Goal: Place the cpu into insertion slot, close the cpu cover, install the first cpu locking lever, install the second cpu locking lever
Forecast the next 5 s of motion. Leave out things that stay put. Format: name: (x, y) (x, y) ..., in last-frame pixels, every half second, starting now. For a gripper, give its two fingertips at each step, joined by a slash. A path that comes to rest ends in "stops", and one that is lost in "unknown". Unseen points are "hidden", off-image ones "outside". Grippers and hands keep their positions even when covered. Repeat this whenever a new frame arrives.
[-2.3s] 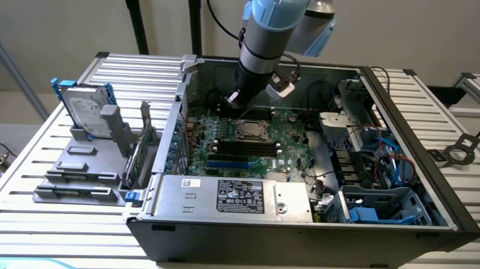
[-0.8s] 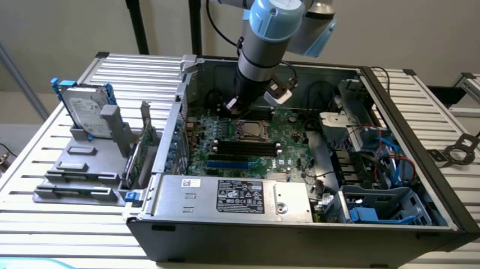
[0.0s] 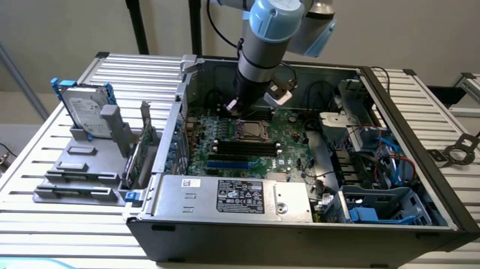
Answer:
gripper: (240, 118)/(240, 118) (242, 119)/(242, 119) (244, 119)/(244, 119) (243, 118)/(244, 118) (243, 118)/(243, 118) (244, 119)/(245, 118) (246, 119)/(247, 119) (249, 120)/(249, 120) (251, 121)/(251, 121) (254, 121)/(254, 121) (257, 121)/(257, 121)

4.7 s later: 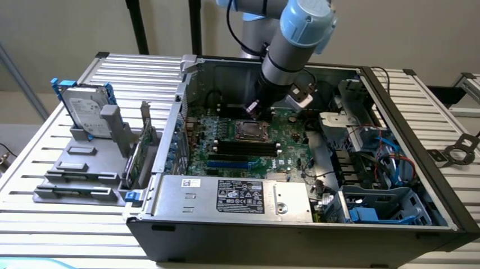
gripper: (255, 121)/(255, 121) (258, 121)/(258, 121) (258, 121)/(258, 121) (258, 122)/(258, 122) (258, 122)/(258, 122) (258, 121)/(258, 121) (258, 121)/(259, 121) (257, 122)/(257, 122) (253, 122)/(253, 122) (249, 122)/(249, 122) (246, 122)/(246, 122)

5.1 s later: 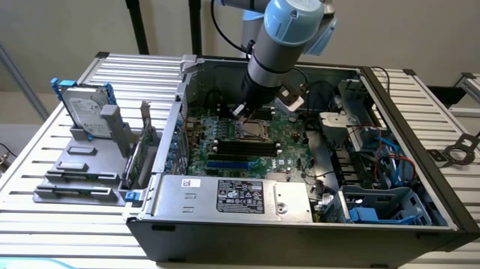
gripper: (245, 122)/(245, 122) (246, 123)/(246, 123) (246, 124)/(247, 124) (245, 125)/(245, 125) (243, 127)/(243, 126) (241, 128)/(241, 128) (240, 130)/(240, 130) (239, 132)/(239, 132) (238, 134)/(238, 133) stops

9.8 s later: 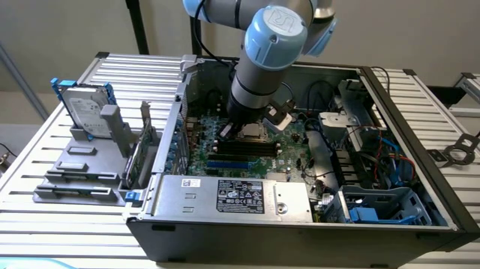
gripper: (233, 138)/(233, 138) (233, 138)/(233, 138) (233, 139)/(234, 139) (233, 140)/(233, 139) (233, 139)/(233, 139) (232, 137)/(232, 137) (232, 133)/(232, 133) (232, 128)/(232, 128) (232, 124)/(232, 124) (231, 121)/(231, 121) (231, 118)/(231, 118)

